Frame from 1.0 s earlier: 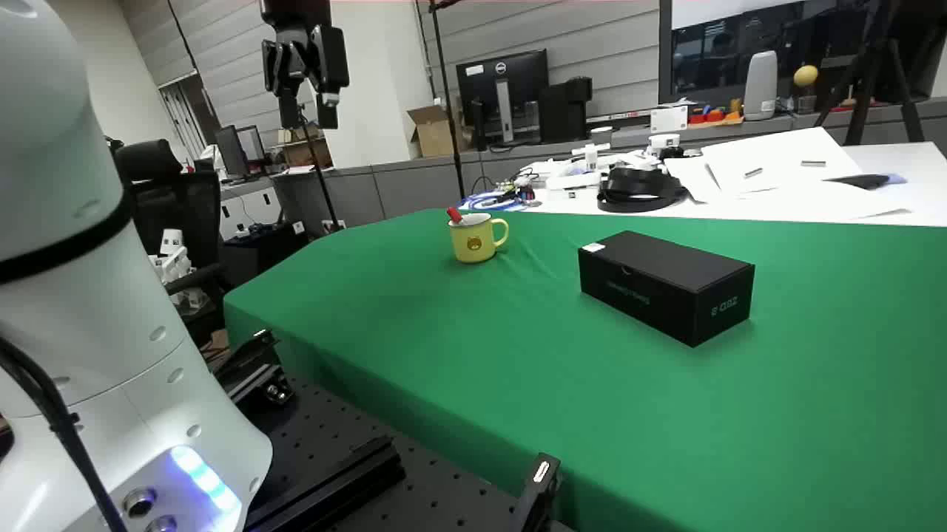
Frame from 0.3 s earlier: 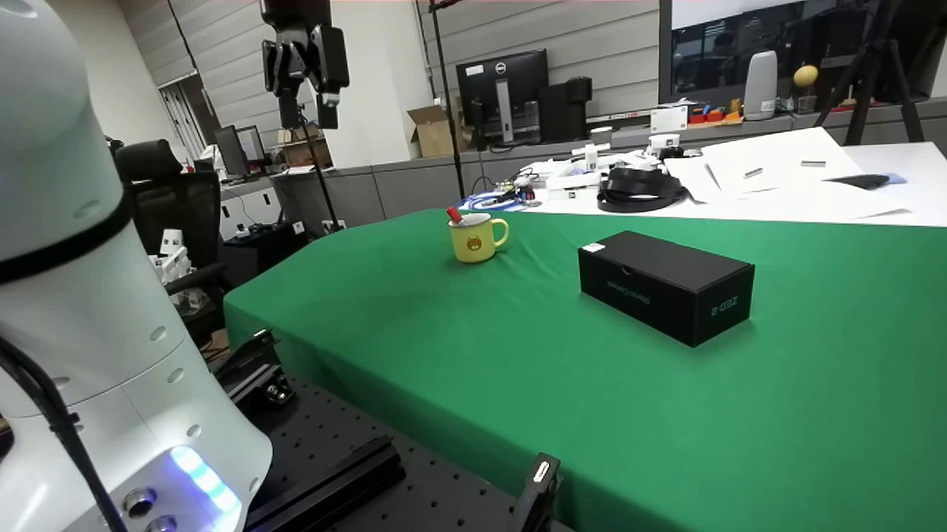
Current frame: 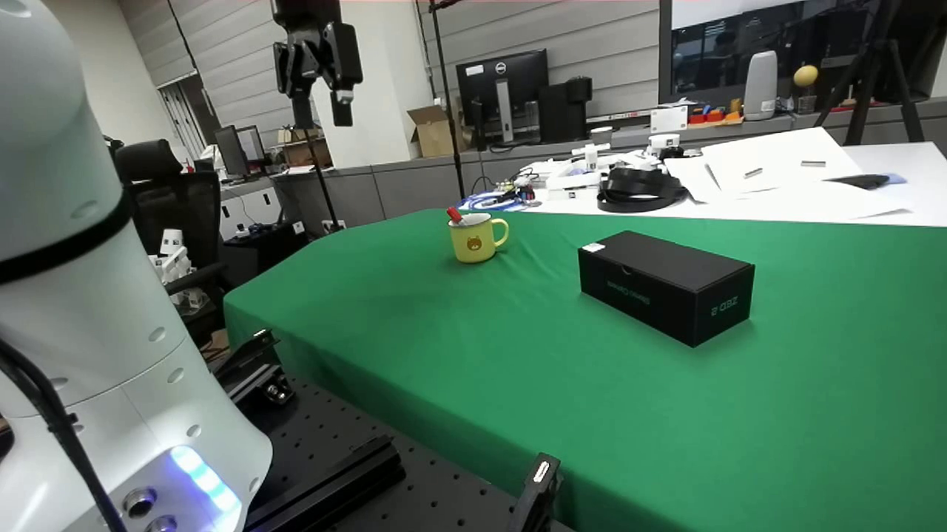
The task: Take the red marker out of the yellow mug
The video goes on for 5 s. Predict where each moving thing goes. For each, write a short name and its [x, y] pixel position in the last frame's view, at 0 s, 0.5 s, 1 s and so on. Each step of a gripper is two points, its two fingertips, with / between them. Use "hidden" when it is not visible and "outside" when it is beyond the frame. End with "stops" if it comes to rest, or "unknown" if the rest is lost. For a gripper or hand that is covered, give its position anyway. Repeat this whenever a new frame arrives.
gripper: [347, 125]/[311, 128] [426, 108]/[386, 121] [491, 102]/[446, 130] [486, 119]/[443, 145] [474, 131]/[433, 153] [474, 130]/[434, 152] [479, 128]/[441, 151] [482, 145]/[448, 168] [475, 172]/[444, 193] [472, 187]/[442, 206] [472, 197]/[441, 215]

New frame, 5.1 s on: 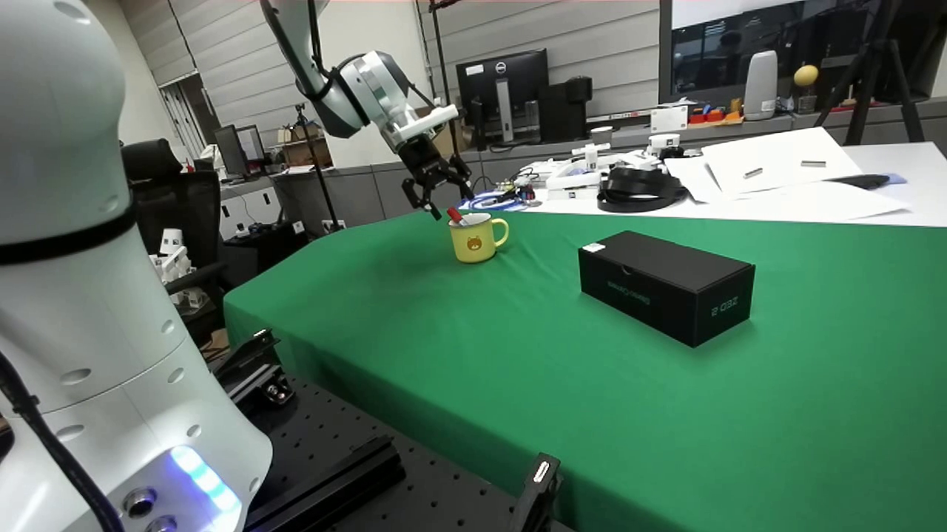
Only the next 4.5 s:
red marker: [466, 232] [466, 232] [469, 231] [471, 210] [469, 184] [467, 179] [468, 219] [470, 259] [474, 271] [476, 275]
gripper: [470, 199]/[441, 217] [464, 211]/[446, 222] [458, 213]/[452, 218] [463, 197]/[456, 201] [460, 161]/[453, 165] [455, 160]/[447, 164] [455, 205]/[447, 209] [456, 251]/[449, 255] [461, 254]/[448, 261] [466, 195]/[438, 212]

